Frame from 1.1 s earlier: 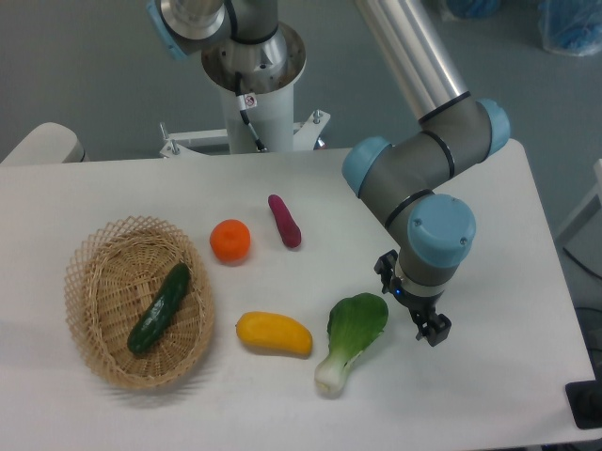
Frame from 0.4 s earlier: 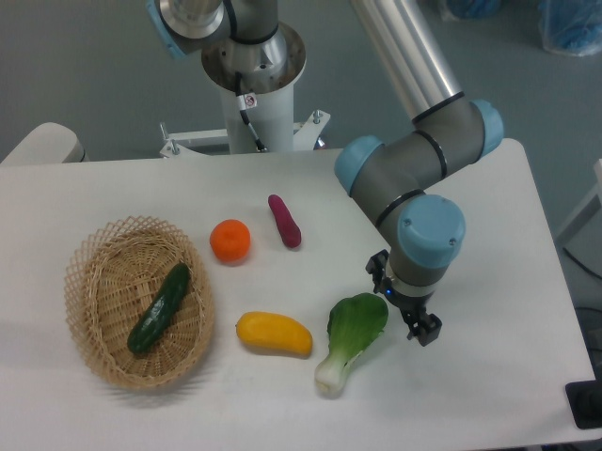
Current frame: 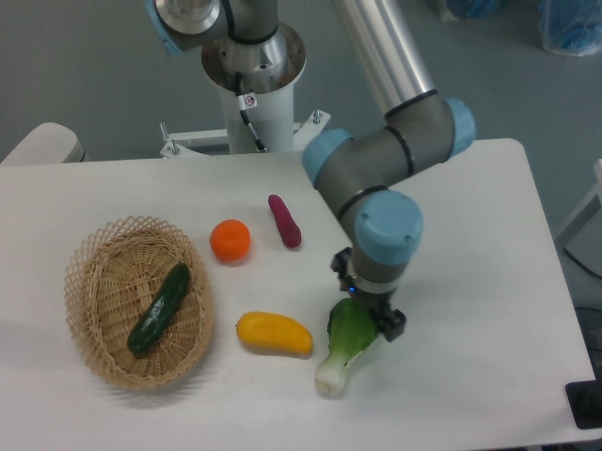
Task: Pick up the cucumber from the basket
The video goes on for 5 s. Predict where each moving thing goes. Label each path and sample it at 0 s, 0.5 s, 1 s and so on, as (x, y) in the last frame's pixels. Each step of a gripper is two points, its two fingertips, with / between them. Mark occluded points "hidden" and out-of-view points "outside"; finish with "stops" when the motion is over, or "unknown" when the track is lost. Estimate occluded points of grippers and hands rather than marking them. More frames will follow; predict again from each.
dark green cucumber: (159, 308) (159, 308) (159, 308) (159, 308) (159, 308) (158, 309) (156, 310) (183, 322) (250, 329) (330, 326) (367, 324)
gripper: (380, 330)/(348, 289) (307, 320)/(271, 282) (233, 307)/(197, 272) (193, 314)/(150, 287) (180, 320)/(136, 298) (168, 322)/(143, 311) (154, 320)/(149, 318) (178, 334)/(172, 333) (242, 343)/(237, 340) (334, 340)/(329, 337) (379, 339)/(373, 335)

